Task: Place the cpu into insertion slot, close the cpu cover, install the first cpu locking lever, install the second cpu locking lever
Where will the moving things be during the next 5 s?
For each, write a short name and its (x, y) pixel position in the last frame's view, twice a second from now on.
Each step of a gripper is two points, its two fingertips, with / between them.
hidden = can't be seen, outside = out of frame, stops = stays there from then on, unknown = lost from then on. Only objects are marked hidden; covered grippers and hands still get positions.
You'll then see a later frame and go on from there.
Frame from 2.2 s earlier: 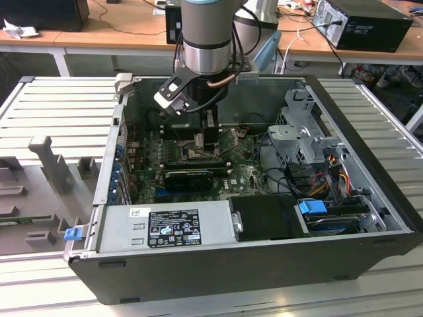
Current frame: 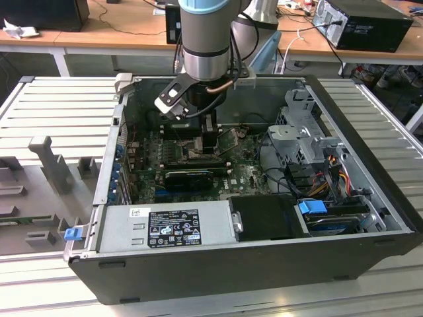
gripper: (208, 155)/(206, 141) (207, 155)/(205, 141) (207, 156)/(205, 142) (206, 156)/(204, 142) (205, 157)/(203, 142) (204, 157)/(202, 143) (202, 157)/(201, 143) (201, 158)/(200, 144) stops

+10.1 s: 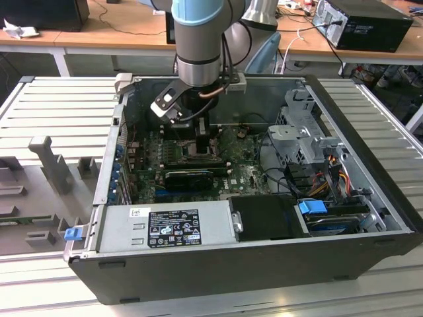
gripper: (202, 155)/(200, 143) (201, 150)/(201, 147) (201, 147)/(201, 147) (201, 146)/(201, 146) (201, 145)/(201, 145) (201, 145)/(201, 145) stops

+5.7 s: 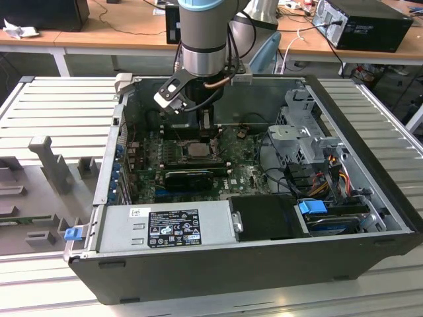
gripper: (205, 144)/(204, 144) (205, 143)/(205, 143) (205, 142)/(205, 142) (205, 141)/(205, 140) (205, 139)/(205, 139) (205, 136)/(205, 136) (206, 130)/(206, 130) (211, 128)/(211, 128) (225, 128)/(225, 128) (236, 128)/(236, 128) (245, 128)/(245, 127)

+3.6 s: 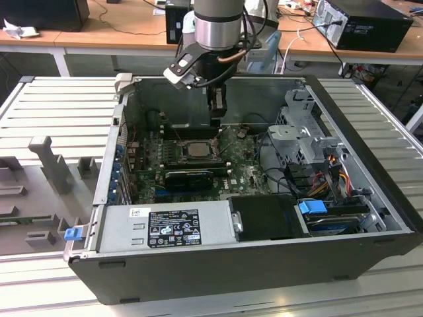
gripper: (212, 128)/(212, 128) (228, 128)/(228, 128) (238, 128)/(238, 128) (246, 128)/(246, 127) (246, 130)/(246, 130) (245, 134)/(245, 133) (244, 137)/(244, 137) (240, 137)/(239, 137) (238, 137)/(238, 137) stops

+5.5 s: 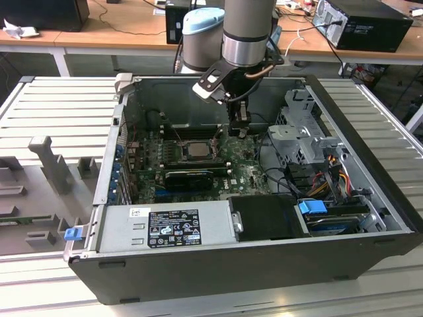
metal CPU socket cover: (220, 139) (219, 138) (218, 138) (217, 138) (216, 138) (215, 138) (214, 138) (212, 139) (202, 146) (198, 149) (198, 149)
gripper: (234, 137)/(234, 137) (232, 137)/(232, 137) (229, 137)/(229, 137) (228, 137)/(228, 137) (227, 137)/(227, 137) (225, 137)/(225, 137) stops

